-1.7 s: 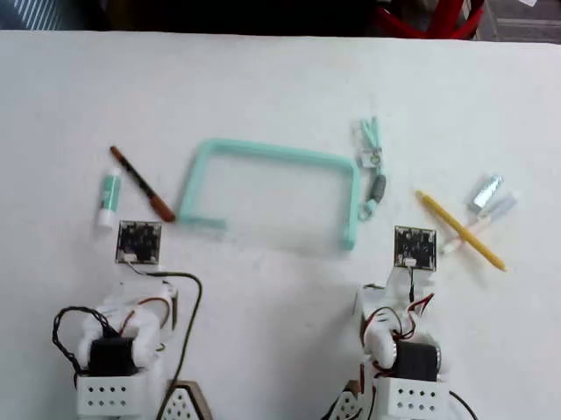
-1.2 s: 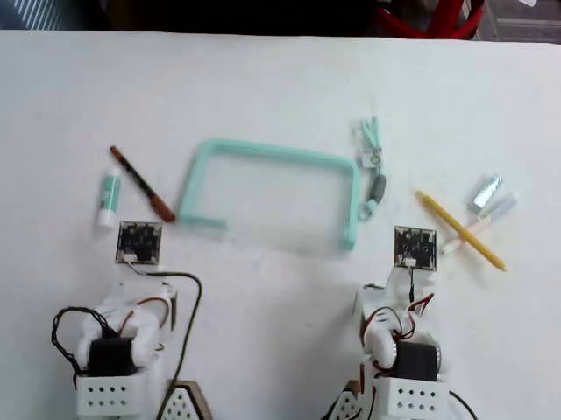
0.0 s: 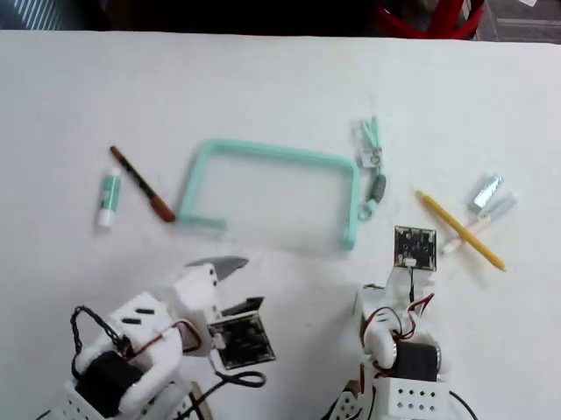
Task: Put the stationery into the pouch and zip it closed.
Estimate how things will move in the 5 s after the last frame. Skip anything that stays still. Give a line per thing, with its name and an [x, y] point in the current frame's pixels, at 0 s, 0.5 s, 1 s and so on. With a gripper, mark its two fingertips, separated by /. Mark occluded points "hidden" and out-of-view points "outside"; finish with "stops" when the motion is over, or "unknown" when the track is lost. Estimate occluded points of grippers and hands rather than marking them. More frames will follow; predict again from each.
translucent pouch with teal zipper: [270, 196] [270, 196] [270, 196] [270, 196] [270, 196] [270, 196] [270, 196] [288, 194] [298, 194] [289, 192] [286, 182]
left gripper: [248, 260]/[264, 297] [262, 252]/[280, 295] [276, 244]/[297, 293] [289, 236]/[313, 291] [289, 236]/[313, 291] [289, 233]/[316, 285] [291, 239]/[313, 292] [307, 234]/[327, 283] [322, 224]/[341, 268] [311, 198]/[336, 239] [295, 161]/[320, 197]
right gripper: [396, 264]/[407, 265] [387, 251]/[405, 248] [377, 239]/[403, 232] [368, 226]/[401, 215] [372, 177]/[407, 177] [369, 187]/[400, 190] [369, 191]/[388, 193] [393, 174]/[408, 175] [398, 159]/[410, 159] [362, 145]/[374, 143] [335, 131]/[348, 127]

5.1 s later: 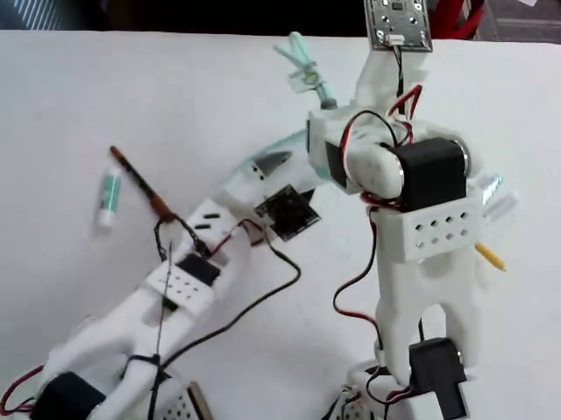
translucent pouch with teal zipper: [286, 180] [288, 179] [289, 177] [291, 176] [295, 175] stops
left gripper: [292, 153]/[316, 188] [285, 162]/[309, 188] [279, 170]/[302, 187] [273, 178]/[295, 186] [274, 181]/[297, 190] [275, 182]/[298, 192] stops
right gripper: [330, 128]/[343, 124] [337, 118]/[350, 115] [344, 109]/[358, 106] [352, 100]/[366, 96] [358, 81]/[372, 79] [366, 74]/[383, 72] [374, 82]/[399, 82] [383, 91]/[416, 92] [421, 123]/[459, 128] [441, 186]/[474, 182] [445, 225]/[474, 211]

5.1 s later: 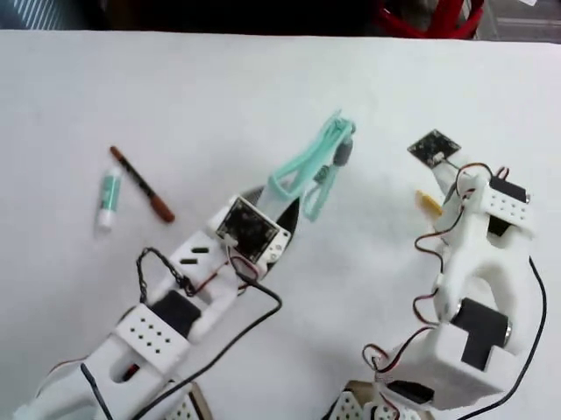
translucent pouch with teal zipper: [299, 176] [299, 176] [299, 176] [299, 176] [299, 176] [299, 176] [299, 176] [299, 176] [299, 177] [292, 174] [283, 180]
yellow pen: [461, 231] [457, 234] [452, 237] [452, 236] [455, 213] [431, 142] [370, 77] [334, 69] [329, 92] [321, 125] [280, 150]
left gripper: [274, 185]/[299, 195] [274, 185]/[299, 195] [274, 185]/[299, 195] [274, 185]/[299, 195] [274, 185]/[299, 195] [274, 185]/[299, 195] [274, 185]/[299, 195] [274, 185]/[299, 195] [275, 185]/[299, 196] [268, 181]/[295, 193] [258, 179]/[292, 199]
right gripper: [445, 231]/[473, 216] [445, 234]/[465, 222] [445, 237]/[457, 229] [446, 236]/[456, 229] [447, 213]/[458, 206] [423, 145]/[439, 139] [363, 74]/[381, 73] [328, 56]/[344, 59] [323, 81]/[339, 84] [315, 118]/[330, 120] [270, 142]/[284, 137]

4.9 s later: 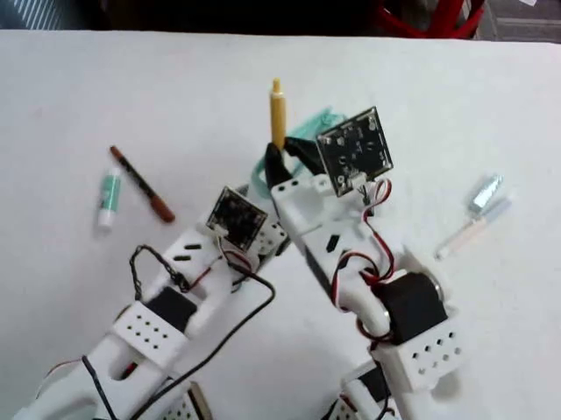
translucent pouch with teal zipper: [285, 178] [278, 184] [274, 188] [272, 193] [264, 188] stops
yellow pen: [280, 150] [278, 150] [274, 163] [271, 178] hidden hidden hidden hidden hidden hidden hidden
small light blue case: [486, 193] [486, 193] [486, 193] [486, 193] [486, 193] hidden hidden hidden hidden hidden [415, 107]
left gripper: [261, 179]/[295, 199] [247, 176]/[284, 198] [244, 178]/[281, 198] [243, 182]/[280, 198] [230, 181]/[274, 183] [230, 181]/[274, 183] [230, 181]/[274, 183] [232, 182]/[276, 184] [235, 184]/[277, 186] stops
right gripper: [271, 143]/[285, 137] [268, 142]/[283, 137] [261, 152]/[284, 141] [254, 165]/[287, 146] [295, 134]/[346, 102] [466, 159]/[508, 163] [472, 186]/[505, 189] [478, 177]/[505, 181] [485, 169]/[505, 174] [486, 149]/[500, 154] [403, 101]/[427, 101]

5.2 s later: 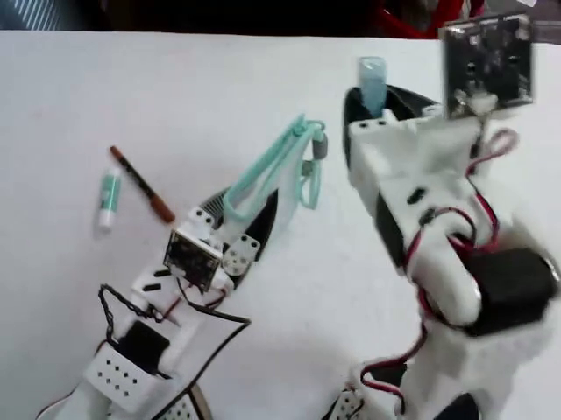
translucent pouch with teal zipper: [267, 190] [267, 190] [268, 195] [271, 197] [276, 199] [280, 200] [278, 199] [274, 197] stops
small light blue case: [373, 89] [254, 118] [256, 139] [259, 152] [263, 164] [267, 176] [262, 178] [254, 175] [252, 174] hidden hidden
left gripper: [237, 185]/[278, 187] [237, 186]/[278, 189] [240, 188]/[283, 196] [243, 188]/[284, 198] [246, 187]/[284, 200] [249, 186]/[284, 201] [248, 186]/[283, 200] [244, 187]/[282, 199] stops
right gripper: [354, 87]/[384, 85] [238, 122]/[265, 111] [240, 141]/[265, 130] [246, 156]/[273, 141] [253, 171]/[283, 149] [261, 186]/[293, 158] [258, 190]/[288, 162] [260, 185]/[282, 164] [218, 131]/[240, 111] [220, 133]/[245, 112] [225, 127]/[248, 106]

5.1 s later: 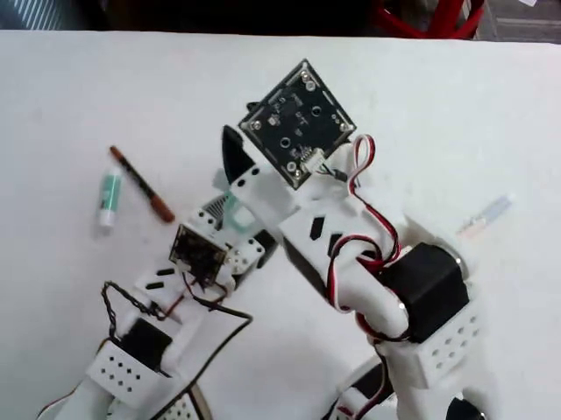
pastel pink and blue pen: [475, 227] [475, 227] [475, 227] [475, 227] [475, 227] [475, 227] [475, 227] [476, 227] [474, 225] [461, 195] [459, 163]
left gripper: [243, 187]/[283, 199] [245, 187]/[284, 200] [247, 187]/[284, 201] [248, 186]/[285, 201] [226, 188]/[287, 199] stops
right gripper: [225, 125]/[248, 104] [236, 144]/[257, 125] [248, 162]/[266, 147] [257, 170]/[274, 157] [284, 178]/[310, 157] [412, 165]/[451, 156] [481, 213]/[511, 227] [472, 216]/[493, 233] [473, 213]/[484, 225] [463, 181]/[472, 188] [463, 145]/[472, 151]

